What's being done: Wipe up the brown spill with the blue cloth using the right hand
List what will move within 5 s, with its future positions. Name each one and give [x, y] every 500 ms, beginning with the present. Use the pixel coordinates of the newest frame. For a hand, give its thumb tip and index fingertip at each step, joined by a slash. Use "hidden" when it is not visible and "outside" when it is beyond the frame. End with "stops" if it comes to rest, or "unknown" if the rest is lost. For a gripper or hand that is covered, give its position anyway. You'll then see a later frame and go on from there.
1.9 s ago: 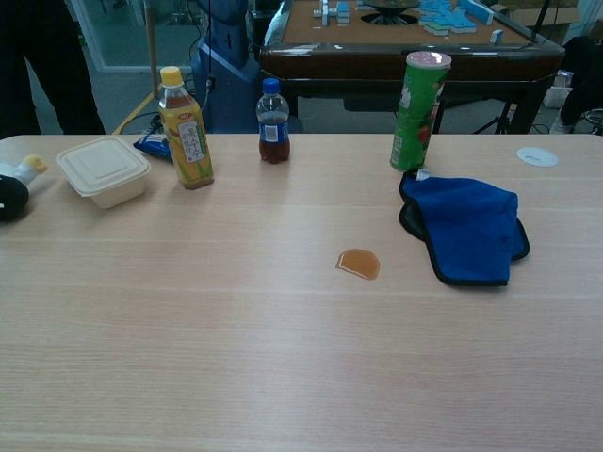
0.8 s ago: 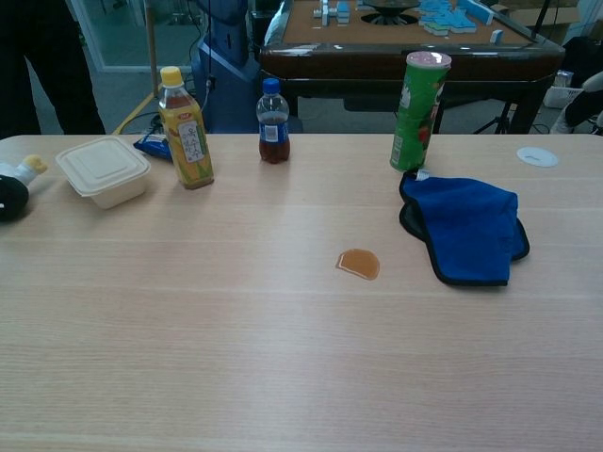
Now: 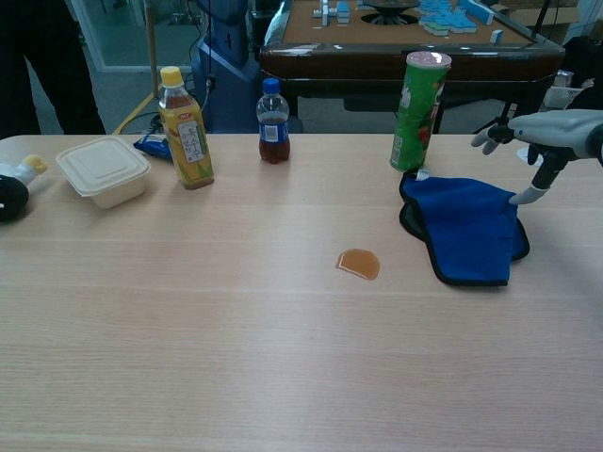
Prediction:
blue cloth with black trim: [464, 227] [464, 227] [483, 228] [463, 172] [371, 186] [329, 217] [329, 255] [350, 267] [355, 249] [342, 271] [371, 259]
right robot hand: [510, 202]/[472, 144] [477, 220]/[445, 172] [473, 190]/[462, 182] [463, 124]/[449, 117] [370, 138]/[357, 131] [328, 171]/[315, 164] [316, 213]/[301, 205] [338, 231]/[323, 225] [342, 209]/[328, 202] [328, 228]/[312, 221] [367, 219]/[351, 212]

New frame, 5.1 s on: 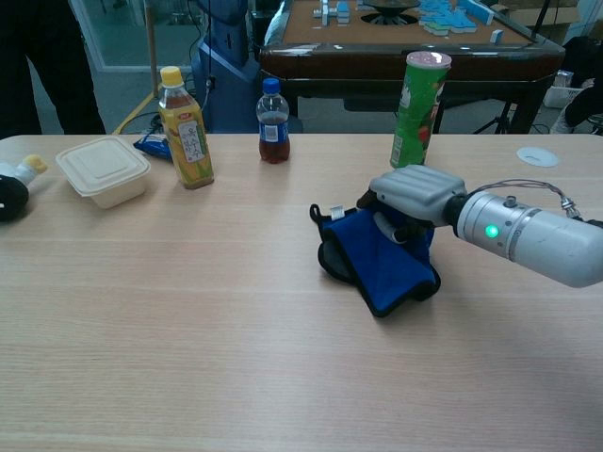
blue cloth with black trim: [379, 255] [381, 199] [332, 218] [329, 266] [356, 278] [378, 263] [344, 274] [333, 291] [372, 246] [372, 174] [408, 154]
right robot hand: [378, 216]/[362, 209] [377, 159]/[364, 153] [331, 179]/[317, 170] [328, 228]/[313, 222] [358, 240]/[341, 233] [381, 228]/[366, 220] [344, 236]/[328, 229] [334, 250]/[315, 243] [376, 210]/[360, 202] [381, 131]/[366, 120] [419, 109]/[404, 97]

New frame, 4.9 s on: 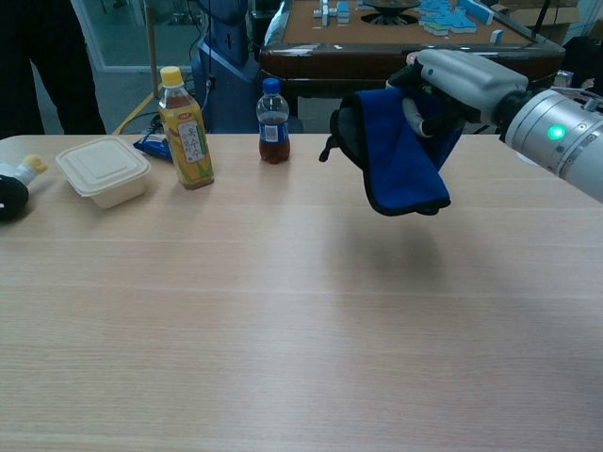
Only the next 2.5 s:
blue cloth with black trim: [396, 147] [459, 184] [469, 184] [450, 199] [446, 202] [446, 202]
right robot hand: [407, 101]/[391, 89] [469, 142]/[455, 130] [478, 144]/[464, 132] [466, 161]/[445, 125] [522, 145]/[497, 91] outside

